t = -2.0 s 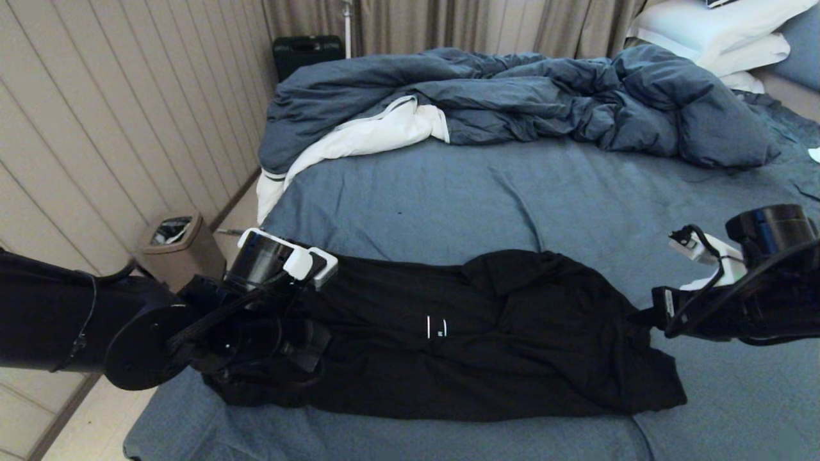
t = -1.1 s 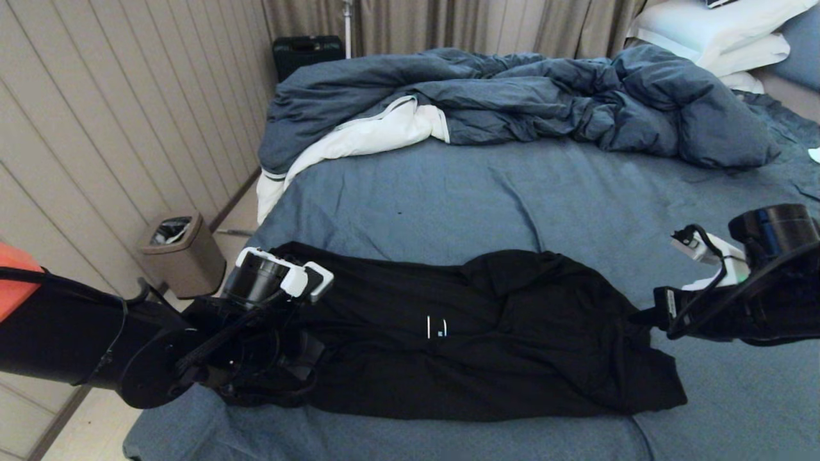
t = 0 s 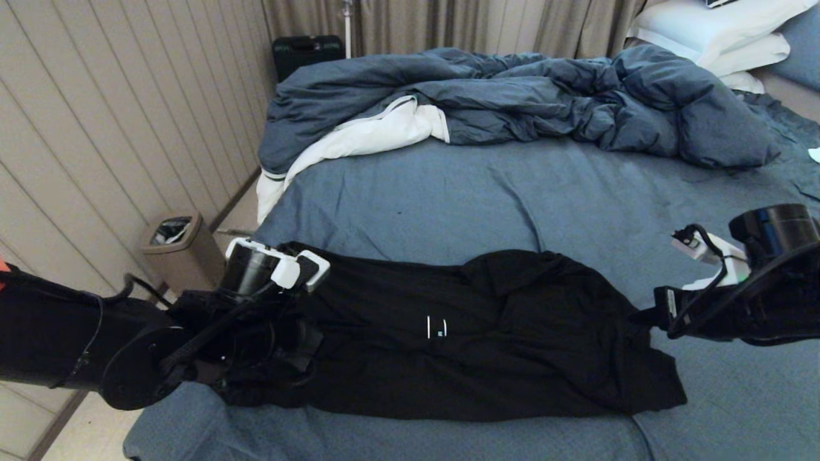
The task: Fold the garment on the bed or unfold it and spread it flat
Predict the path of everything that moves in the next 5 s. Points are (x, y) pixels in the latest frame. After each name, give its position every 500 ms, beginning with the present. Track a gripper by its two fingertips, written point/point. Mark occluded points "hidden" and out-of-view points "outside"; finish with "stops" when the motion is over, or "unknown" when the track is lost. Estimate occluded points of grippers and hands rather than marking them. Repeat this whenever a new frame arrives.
black T-shirt with moon print: (443, 338) (443, 338) (443, 338) (443, 338) (443, 338) (443, 338) (443, 338) (443, 338) (442, 338) (426, 346) (413, 354)
robot's left gripper: (306, 330)/(307, 331) (285, 325)/(286, 326) (223, 318)/(225, 319) (214, 339)/(215, 339) (198, 339)/(235, 337) (179, 356)/(238, 350) (195, 350)/(249, 343) (225, 354)/(226, 354) (215, 348)/(216, 347) (161, 413)/(162, 413) outside
robot's right gripper: (630, 324)/(632, 325) (631, 323)/(632, 323) (623, 304)/(625, 305) (659, 308)/(661, 308) (651, 310)/(653, 310) (647, 310)/(649, 311) (649, 308)/(651, 308) (649, 305)/(651, 305) (649, 304)/(651, 304) (646, 305)/(648, 305) (645, 310)/(648, 310)

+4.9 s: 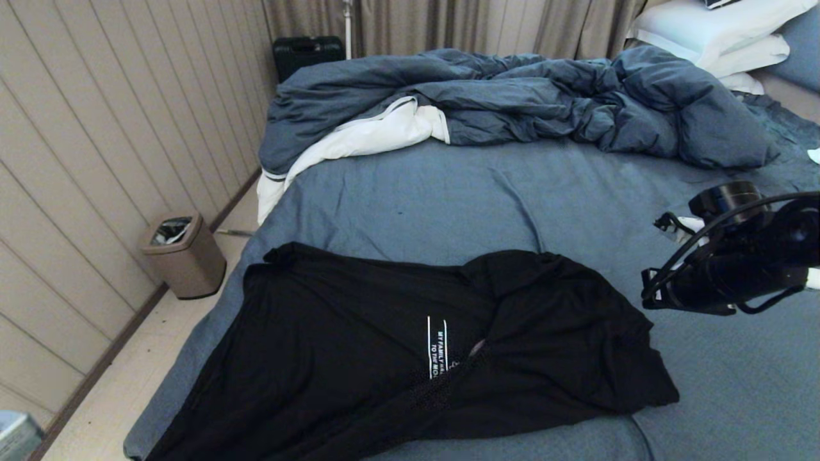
black T-shirt with moon print: (413, 353) (414, 354) (415, 355) (415, 355) (415, 355) (415, 355) (415, 355) (415, 355) (416, 356) (425, 360) (427, 361)
robot's right gripper: (645, 309)/(647, 310) (646, 311)/(648, 312) (613, 309)/(615, 309) (539, 317)/(568, 311) (511, 318)/(555, 308) (506, 330)/(550, 318) (529, 323)/(532, 322) (548, 314)/(549, 314) (613, 349)/(615, 348) outside outside

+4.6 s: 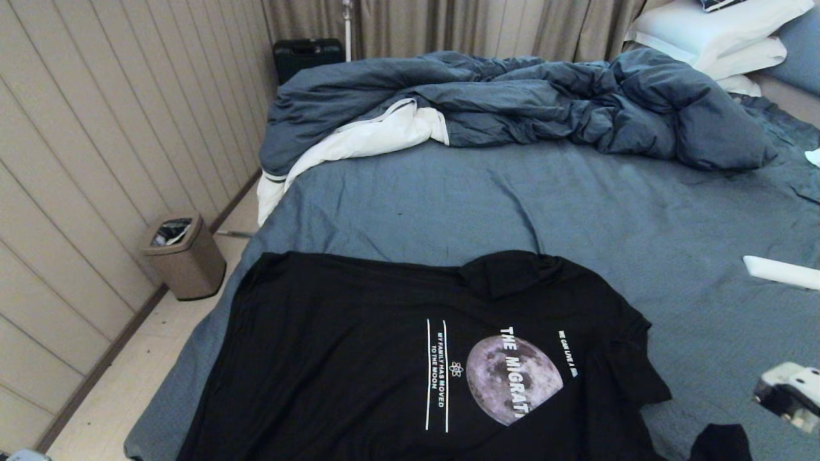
robot's left gripper: outside outside outside (146, 428)/(213, 439) (215, 331)/(263, 326) (251, 300)/(253, 299) (242, 287)/(261, 285) (237, 268)/(276, 266) (247, 271)/(293, 269) stops
robot's right gripper: outside outside outside (661, 384)/(732, 372) (622, 300)/(671, 303) (617, 286)/(619, 286) (606, 281)/(608, 281) (595, 279)/(596, 279) (590, 282)/(592, 282) (589, 278)/(591, 278) (580, 276)/(606, 276)

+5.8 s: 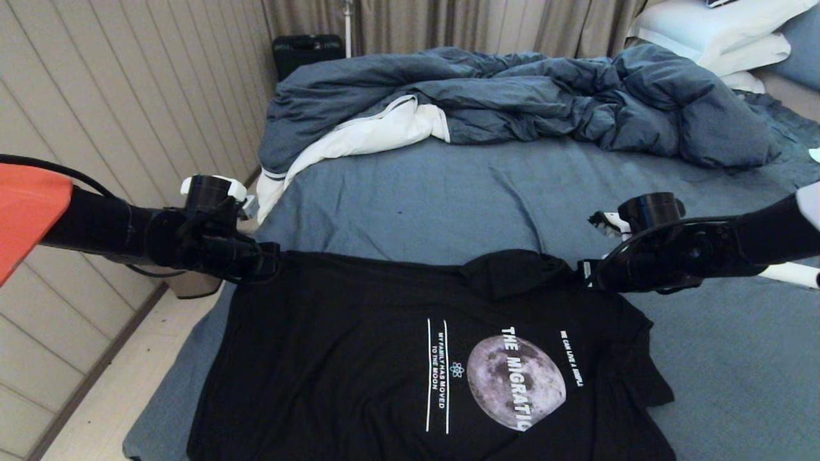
black T-shirt with moon print: (429, 362) (429, 362) (427, 353) (423, 333) (425, 321) (424, 323) (423, 325) (423, 329) stops
robot's left gripper: (253, 275)/(294, 273) (274, 272)/(275, 272) (277, 234)/(278, 233) (275, 192)/(276, 192) (272, 175)/(273, 174) (265, 173)/(266, 173) (266, 183)/(267, 183) (262, 193)/(272, 192) (247, 191)/(278, 188) (240, 194)/(279, 190) (238, 193)/(281, 190)
robot's right gripper: (569, 286)/(597, 287) (581, 281)/(583, 281) (580, 248)/(582, 249) (591, 211)/(593, 211) (588, 192)/(590, 192) (574, 186)/(575, 186) (568, 198)/(569, 198) (562, 204)/(568, 204) (550, 198)/(581, 199) (551, 190)/(594, 192) (549, 189)/(596, 191)

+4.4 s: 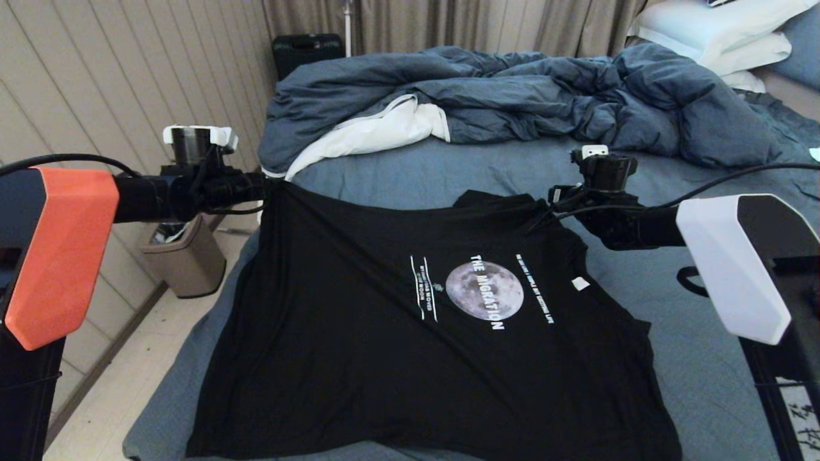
robot's left gripper: (241, 193)/(279, 190) (238, 193)/(281, 189) (238, 198)/(282, 196) (225, 187)/(273, 179) (129, 131)/(184, 119) (38, 231)/(40, 231) (8, 453)/(11, 453) outside outside outside outside
robot's right gripper: (551, 191)/(593, 193) (549, 189)/(596, 191) (548, 189)/(596, 192) (553, 190)/(603, 193) (604, 150)/(652, 156) (738, 224)/(740, 224) (787, 401)/(790, 401) outside outside outside outside

